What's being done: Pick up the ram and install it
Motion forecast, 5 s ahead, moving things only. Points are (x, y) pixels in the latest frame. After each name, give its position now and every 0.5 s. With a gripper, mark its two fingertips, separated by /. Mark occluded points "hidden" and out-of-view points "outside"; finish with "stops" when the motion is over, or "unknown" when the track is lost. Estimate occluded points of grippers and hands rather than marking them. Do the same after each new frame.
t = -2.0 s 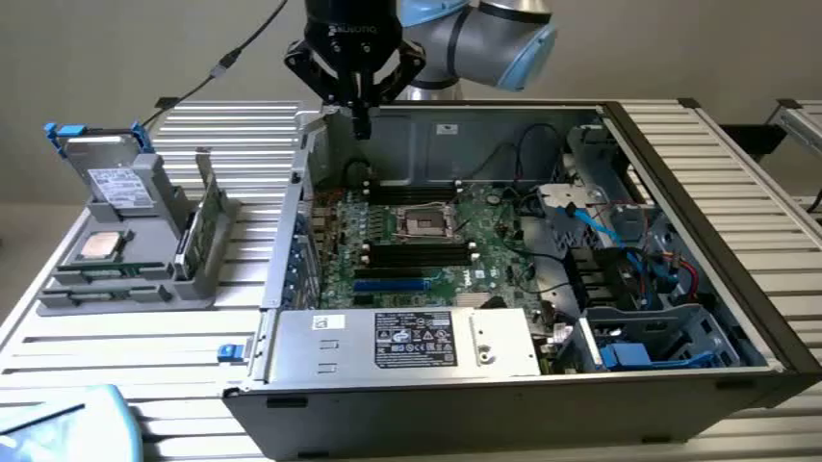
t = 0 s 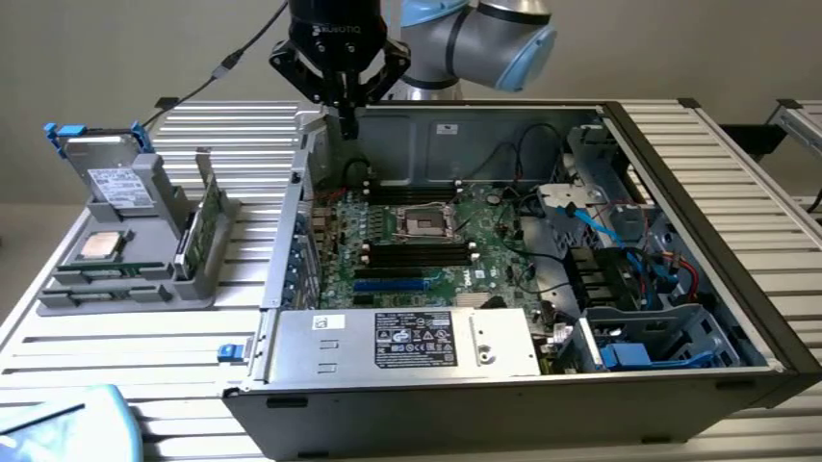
gripper: (349, 134)/(348, 134) (328, 134)/(328, 134) (307, 134)/(306, 134) (285, 135)/(285, 135) (263, 136)/(263, 136) (241, 138)/(241, 138) (220, 140)/(220, 140) (202, 143)/(202, 143) (184, 147)/(184, 147) (167, 151)/(167, 151) (150, 155)/(150, 155)

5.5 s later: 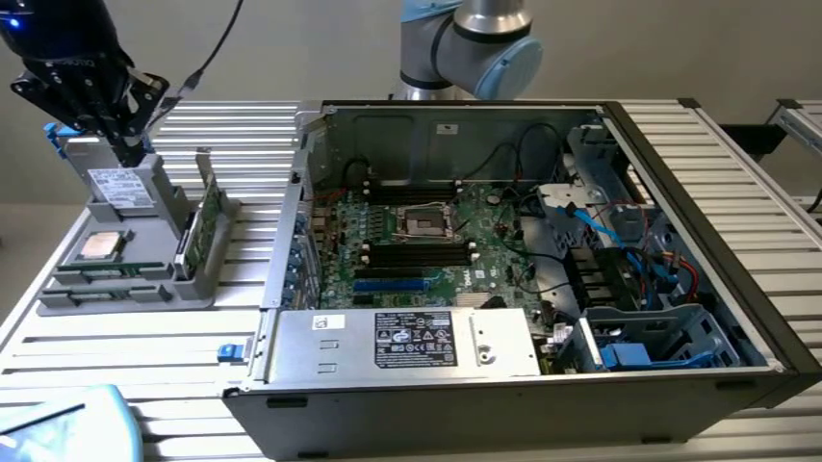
gripper: (135, 160)/(135, 160) (125, 164)/(124, 164) (116, 168)/(116, 168) (108, 173)/(108, 173) (100, 178)/(100, 178) (93, 184)/(93, 183) (90, 189)/(90, 189) (86, 195)/(86, 195) (84, 201)/(83, 201) (82, 206)/(81, 206) (80, 211)/(80, 211)

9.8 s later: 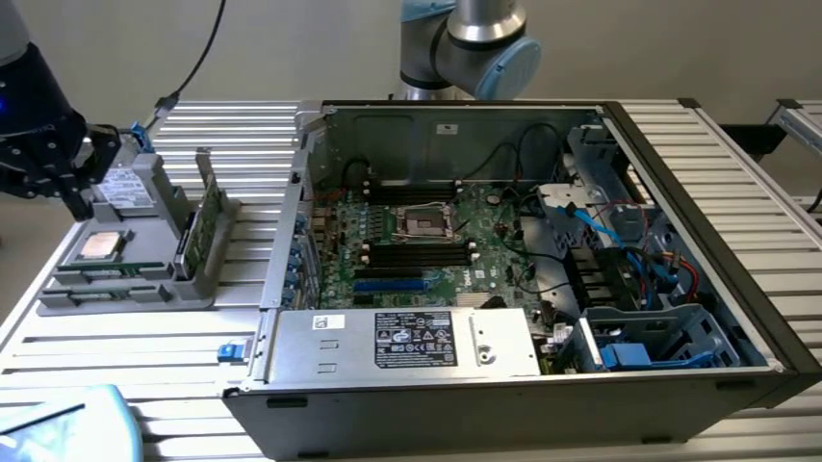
gripper: (84, 213)/(84, 213) (85, 215)/(85, 215) (85, 218)/(85, 218) (86, 220)/(86, 220) (88, 223)/(87, 224) (88, 227)/(88, 227) (90, 230)/(89, 230) (90, 233)/(90, 233) (91, 235)/(91, 235) stops

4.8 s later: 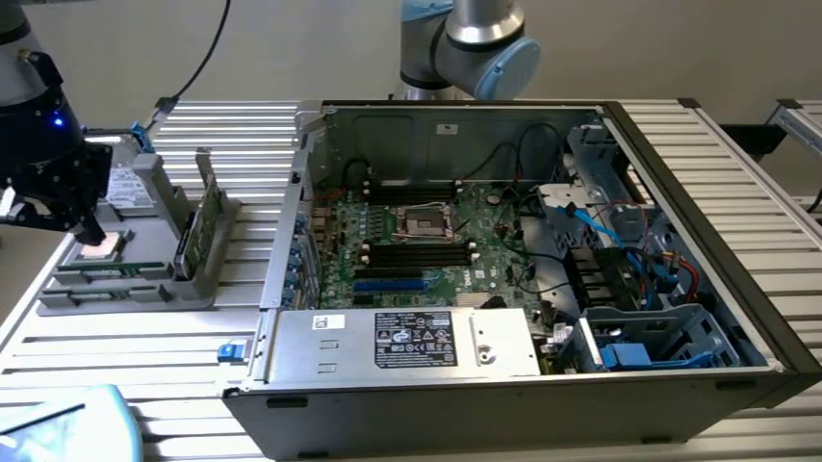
gripper: (92, 240)/(92, 240) (93, 243)/(93, 243) (94, 245)/(94, 246) (93, 246)/(93, 246) (91, 246)/(91, 246) (90, 246)/(90, 246) (90, 246)/(90, 246) (90, 245)/(90, 247) (94, 239)/(86, 253) (95, 242)/(86, 255) (96, 247)/(88, 260)

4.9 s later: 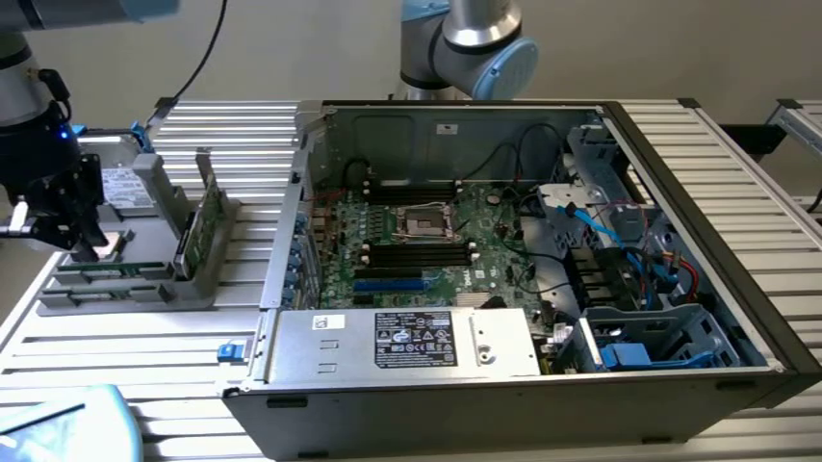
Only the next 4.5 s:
gripper: (96, 246)/(88, 259) (97, 251)/(89, 265) (99, 256)/(91, 269) (101, 261)/(94, 274) (102, 264)/(96, 278) (105, 268)/(99, 281) (108, 272)/(102, 285) (111, 276)/(106, 289) (113, 279)/(108, 292) (115, 282)/(110, 295)

